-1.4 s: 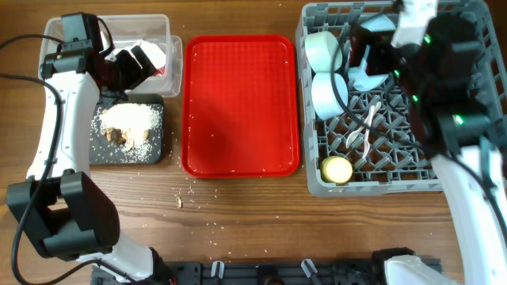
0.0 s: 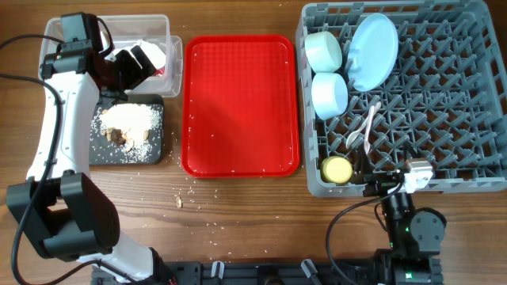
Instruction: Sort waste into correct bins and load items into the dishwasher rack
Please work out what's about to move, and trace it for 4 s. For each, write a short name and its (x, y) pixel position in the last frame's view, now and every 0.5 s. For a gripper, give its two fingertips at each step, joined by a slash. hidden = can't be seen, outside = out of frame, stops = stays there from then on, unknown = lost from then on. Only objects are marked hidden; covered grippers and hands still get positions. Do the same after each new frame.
left gripper: (152, 71)/(127, 97) (152, 71)/(127, 97) (72, 45)/(27, 59) (80, 70)/(31, 81) (114, 108)/(68, 120) (148, 146)/(105, 159) stops

